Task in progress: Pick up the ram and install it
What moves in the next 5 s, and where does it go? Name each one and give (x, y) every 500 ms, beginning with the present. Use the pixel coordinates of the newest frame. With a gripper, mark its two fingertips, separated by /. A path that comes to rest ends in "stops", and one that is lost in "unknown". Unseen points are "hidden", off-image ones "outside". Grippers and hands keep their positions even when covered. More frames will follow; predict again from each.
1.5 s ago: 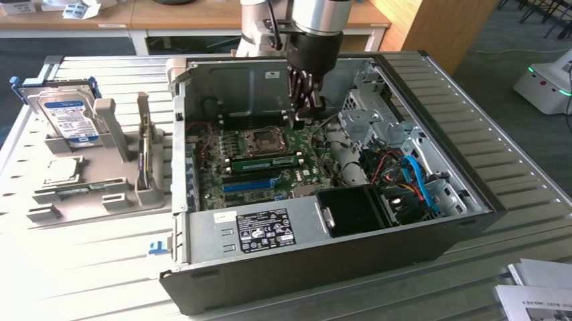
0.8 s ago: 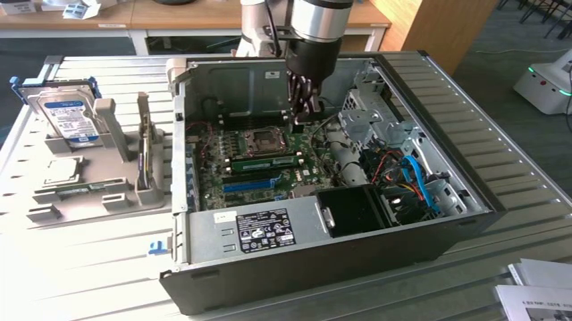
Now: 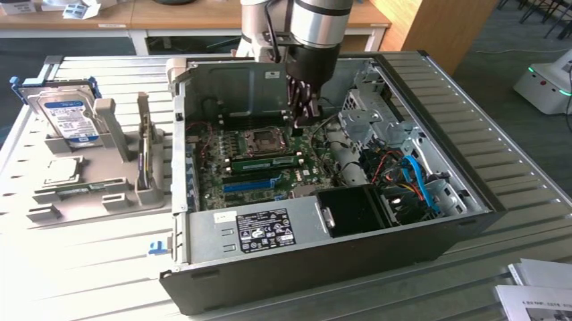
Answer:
robot gripper: (290, 139)/(297, 135) (290, 141)/(297, 136) (290, 143)/(297, 138) (290, 145)/(297, 140) (290, 147)/(297, 141) (290, 148)/(296, 143) (290, 150)/(296, 145) (289, 152)/(296, 147) stops

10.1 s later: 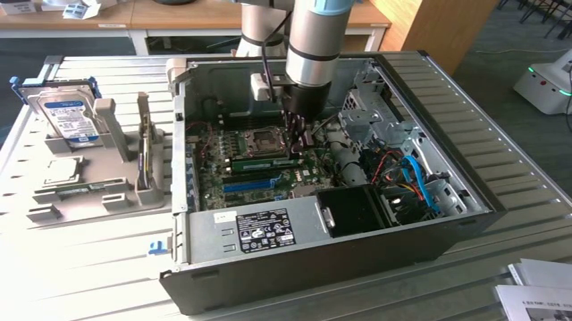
robot gripper: (289, 161)/(295, 157) (289, 161)/(295, 157) (288, 161)/(294, 157) (287, 160)/(293, 156) (284, 160)/(290, 155) (280, 161)/(286, 156) (276, 162)/(282, 156) (272, 162)/(278, 157) (270, 162)/(276, 157) stops

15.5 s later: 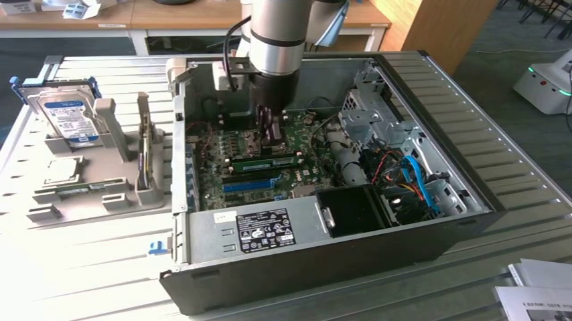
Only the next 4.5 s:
robot gripper: (260, 157)/(266, 152) (260, 155)/(266, 150) (260, 153)/(266, 148) (260, 150)/(267, 146) (261, 147)/(267, 143) (261, 145)/(267, 140) (261, 142)/(268, 137) (261, 138)/(269, 133) (261, 134)/(269, 130) (262, 131)/(270, 126)

